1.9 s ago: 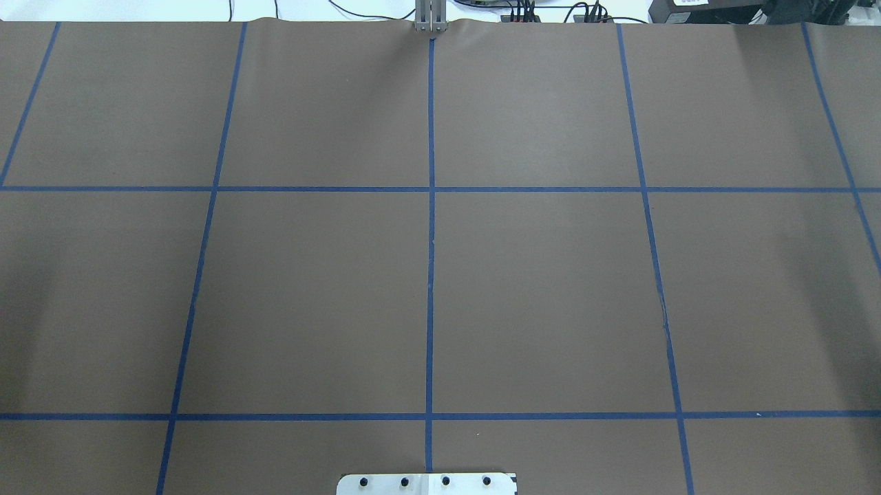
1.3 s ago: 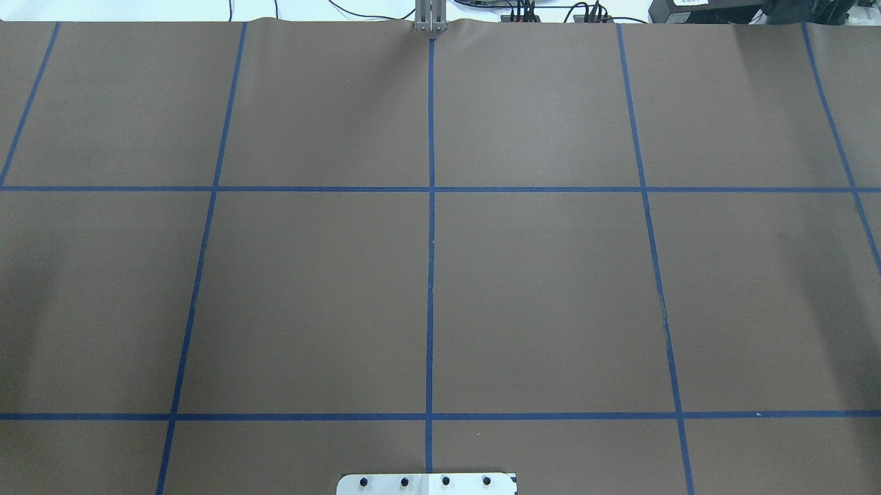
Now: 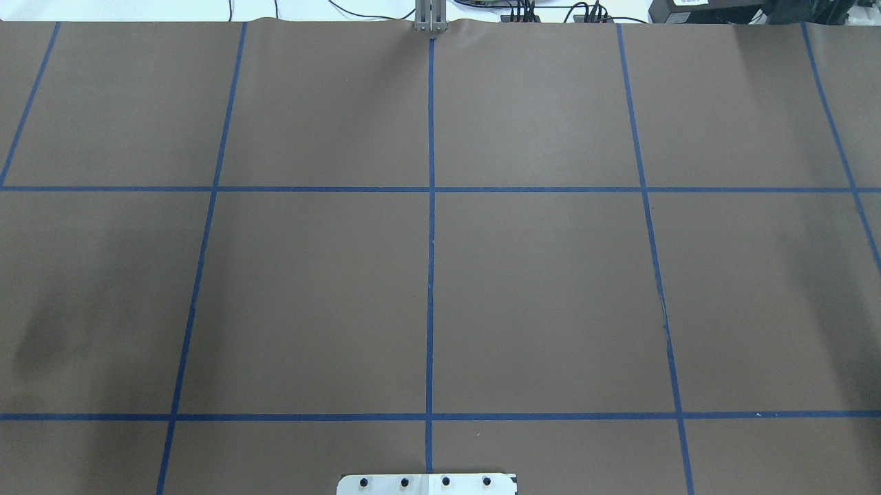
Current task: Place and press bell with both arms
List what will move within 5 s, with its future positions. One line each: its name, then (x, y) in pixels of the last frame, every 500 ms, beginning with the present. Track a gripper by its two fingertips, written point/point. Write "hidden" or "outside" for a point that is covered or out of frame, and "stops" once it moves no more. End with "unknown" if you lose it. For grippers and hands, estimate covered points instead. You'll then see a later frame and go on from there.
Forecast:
blue bell with cream button: hidden (65, 285) (198, 263) (340, 244) (396, 247) (412, 248) (423, 245) stops
robot's left gripper: outside (47, 283)/(86, 291) (206, 252)/(248, 256) (337, 236)/(376, 237) (380, 246)/(416, 247) (399, 247)/(435, 248) (408, 243)/(443, 244) (410, 244)/(445, 244) (413, 246)/(448, 245) (410, 244)/(454, 243) (412, 220)/(463, 218)

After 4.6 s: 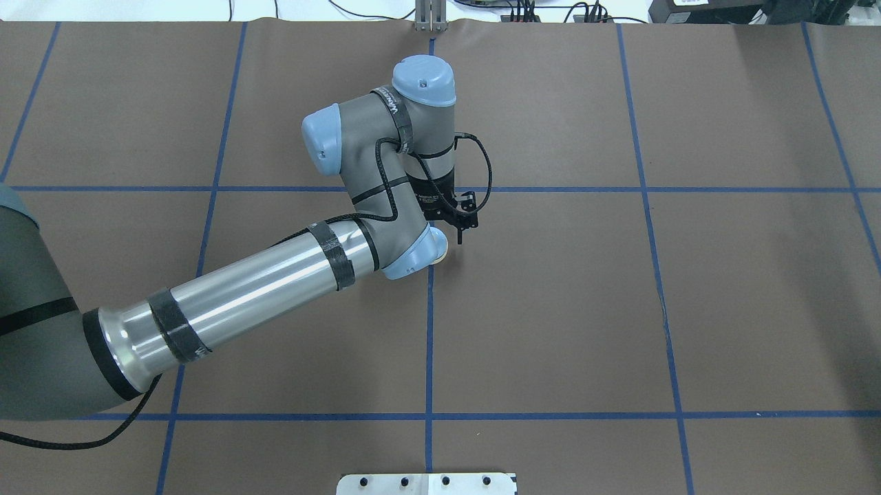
robot's left gripper: (409, 242)/(456, 242) (408, 214)/(460, 211) (312, 203)/(366, 198) (139, 205)/(194, 206) outside/(32, 214) outside outside stops
robot's right gripper: outside outside (780, 165)/(832, 165) (659, 166)/(710, 170) (541, 217)/(576, 220) (475, 251)/(475, 251) (436, 243)/(436, 243) (430, 242)/(430, 242) (429, 242)/(429, 242) (431, 243)/(431, 243) (430, 234)/(430, 234)

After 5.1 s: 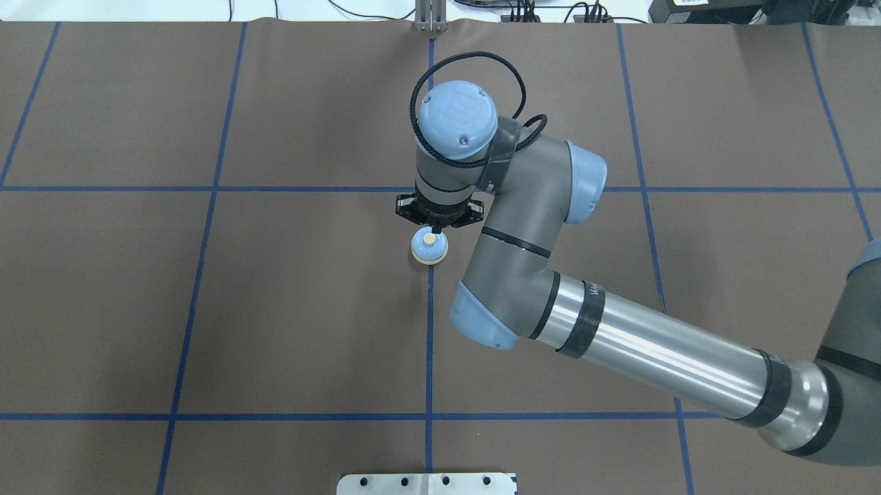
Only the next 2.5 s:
robot's right gripper: (439, 230)/(439, 230) (545, 217)/(547, 217) (666, 185)/(715, 185) (859, 172)/outside outside outside

